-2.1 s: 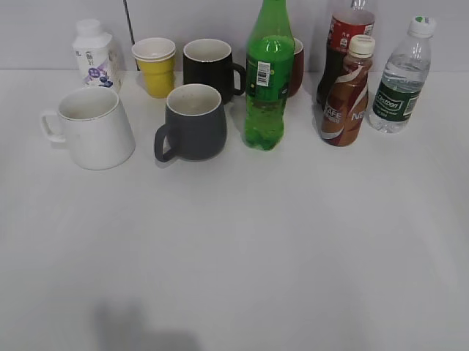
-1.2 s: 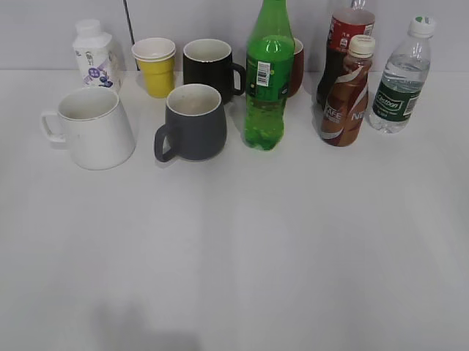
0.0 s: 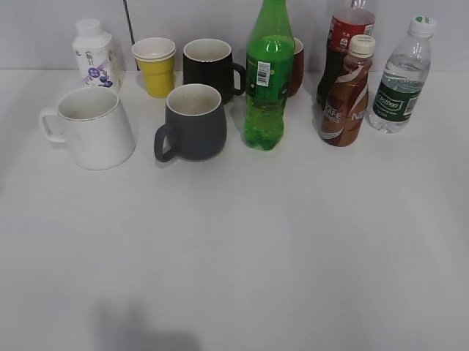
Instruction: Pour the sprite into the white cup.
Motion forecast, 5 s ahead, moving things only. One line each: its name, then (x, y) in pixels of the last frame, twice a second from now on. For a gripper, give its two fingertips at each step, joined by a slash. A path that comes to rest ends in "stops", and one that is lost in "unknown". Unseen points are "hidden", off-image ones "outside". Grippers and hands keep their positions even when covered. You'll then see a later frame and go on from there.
white mug: (92, 128) (92, 128) (92, 128) (88, 123) (84, 116) (60, 93) (54, 83) (51, 81) (73, 93) (127, 126) (151, 142)
green sprite bottle: (268, 75) (268, 75) (268, 75) (268, 75) (268, 75) (268, 75) (268, 75) (269, 74) (266, 71) (251, 46) (234, 35)
robot's left gripper: outside outside (16, 135)/(36, 137) (52, 115)/(65, 117) (48, 92)/(51, 93) (21, 64)/(24, 65) (16, 50)/(19, 51) (10, 32)/(14, 33) (19, 42)/(23, 44) (111, 82)/(113, 84) (130, 93)/(133, 95)
robot's right gripper: outside outside outside outside outside outside (341, 76)/(381, 60) (267, 85)/(303, 73) (232, 80)/(257, 72) (228, 44)/(248, 19) (213, 53)/(217, 11)

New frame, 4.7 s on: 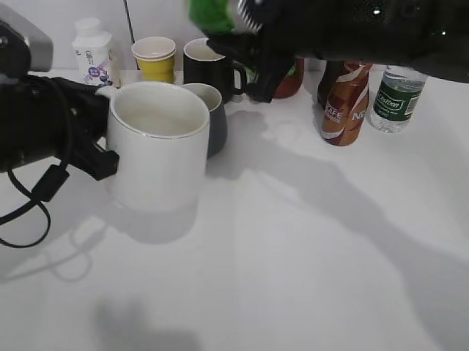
white mug: (155, 146) (149, 138) (147, 142) (147, 142) (147, 142) (109, 100) (89, 84) (96, 100) (106, 113) (108, 117) (109, 122)
green sprite bottle: (238, 26) (231, 42) (231, 26) (228, 9) (236, 16) (239, 35) (249, 55) (259, 69) (260, 73) (262, 70) (264, 68)
robot's left gripper: (130, 98)/(133, 100) (122, 87)/(125, 89) (120, 93)/(123, 95) (120, 93)/(123, 95) (120, 92)/(123, 94) (103, 78)/(106, 79) (35, 48)/(38, 48) (60, 72)/(63, 72) (77, 102)/(79, 103) (72, 106)/(83, 108) (56, 119)/(72, 121)
robot's right gripper: (212, 42)/(225, 4) (218, 52)/(215, 10) (225, 29)/outside (222, 16)/outside (223, 26)/outside (216, 61)/(236, 31) (214, 47)/(241, 34) (234, 90)/(260, 76) (226, 79)/(253, 64) (226, 78)/(253, 64) (231, 70)/(259, 59)

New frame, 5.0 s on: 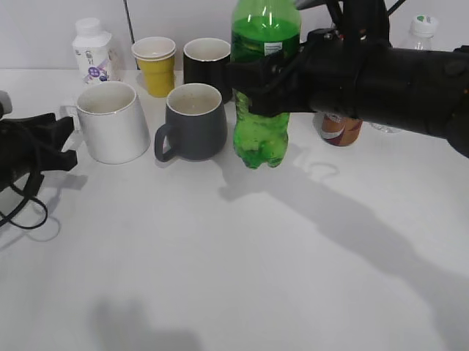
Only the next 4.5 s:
green sprite bottle: (265, 68) (290, 67) (289, 76) (284, 84) stops
robot's left gripper: (55, 120)/(71, 123) (22, 120)/(40, 123) (8, 98)/(28, 103) outside outside stops
robot's right gripper: (232, 70)/(260, 59) (268, 68)/(296, 61) (257, 89)/(291, 80) (270, 26)/(315, 13) outside outside stops

